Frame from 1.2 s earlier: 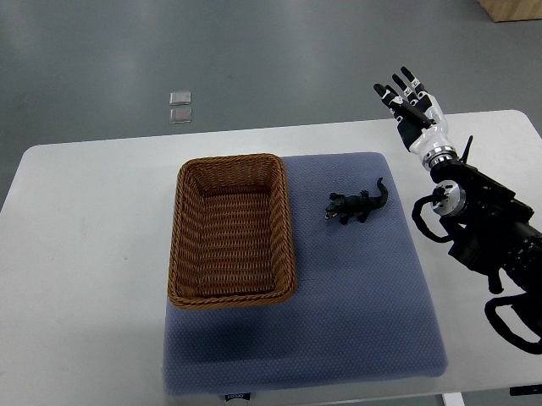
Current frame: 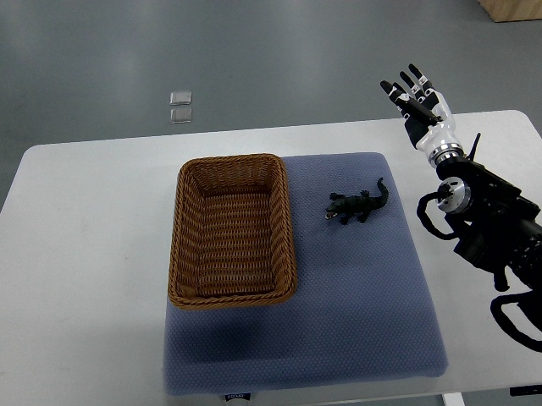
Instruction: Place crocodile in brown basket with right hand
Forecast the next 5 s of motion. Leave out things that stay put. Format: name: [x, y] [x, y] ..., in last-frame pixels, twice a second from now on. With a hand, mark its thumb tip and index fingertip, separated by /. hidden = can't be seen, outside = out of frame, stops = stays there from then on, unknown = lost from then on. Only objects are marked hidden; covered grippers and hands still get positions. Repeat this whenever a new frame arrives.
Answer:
dark green toy crocodile: [357, 204] [357, 204] [357, 204] [357, 204] [357, 204] [357, 204] [357, 204] [357, 204] [357, 205] [361, 201] [372, 186]
white and black robot hand: [391, 96]/[412, 66] [395, 85]/[417, 55] [393, 109]/[393, 79] [389, 141]/[362, 111] [385, 173]/[331, 143] [382, 203]/[326, 175] [384, 216]/[336, 188] [384, 222]/[343, 195] [380, 219]/[345, 197] [384, 209]/[353, 190] [396, 195]/[366, 176]

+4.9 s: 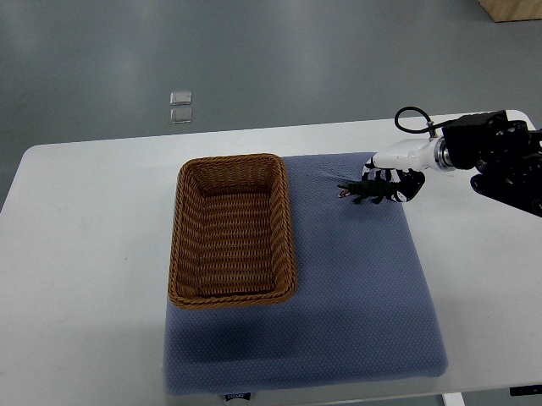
dark green toy crocodile: [370, 189] [381, 174] [390, 140] [329, 149] [250, 170] [233, 192] [231, 214] [229, 236] stops
white and black robot hand: [394, 198]/[363, 178] [403, 183]/[376, 164] [413, 151]/[387, 129] [354, 158]/[323, 137] [278, 176]/[240, 158] [261, 193]/[219, 174] [259, 208]/[214, 188] [257, 224]/[208, 203] [268, 145]/[230, 93] [314, 72]/[325, 15] [360, 96]/[390, 67]

